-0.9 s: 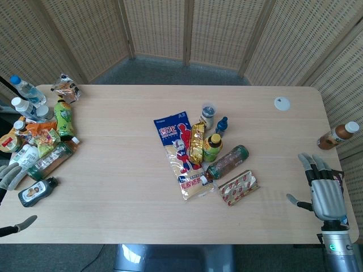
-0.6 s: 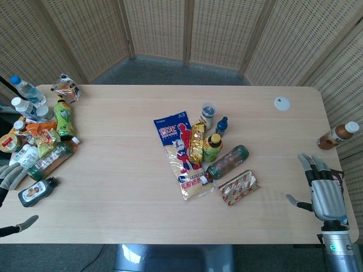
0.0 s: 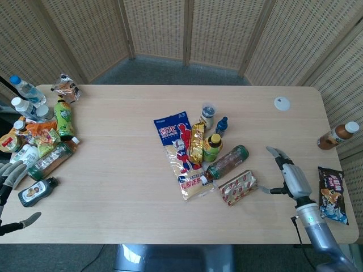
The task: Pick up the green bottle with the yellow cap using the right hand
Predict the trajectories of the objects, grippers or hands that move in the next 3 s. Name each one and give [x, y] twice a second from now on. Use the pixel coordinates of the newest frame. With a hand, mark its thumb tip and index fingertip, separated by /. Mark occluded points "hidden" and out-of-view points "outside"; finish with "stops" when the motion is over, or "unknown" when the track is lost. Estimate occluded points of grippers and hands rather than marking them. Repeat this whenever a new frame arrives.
green bottle with yellow cap: [212, 148] [212, 148] [212, 148] [213, 147] [212, 148] [211, 143] [208, 134]
left robot hand: [41, 212]/[26, 165] [40, 210]/[26, 163] [43, 205]/[29, 160] [41, 204]/[27, 159] [41, 204]/[28, 159] [44, 205]/[30, 159] [44, 205]/[31, 159]
right robot hand: [259, 186]/[267, 147] [232, 169]/[240, 133] [213, 162]/[223, 129] [206, 151]/[219, 122] [205, 152]/[216, 132] [206, 148]/[213, 128] [202, 141]/[208, 118]

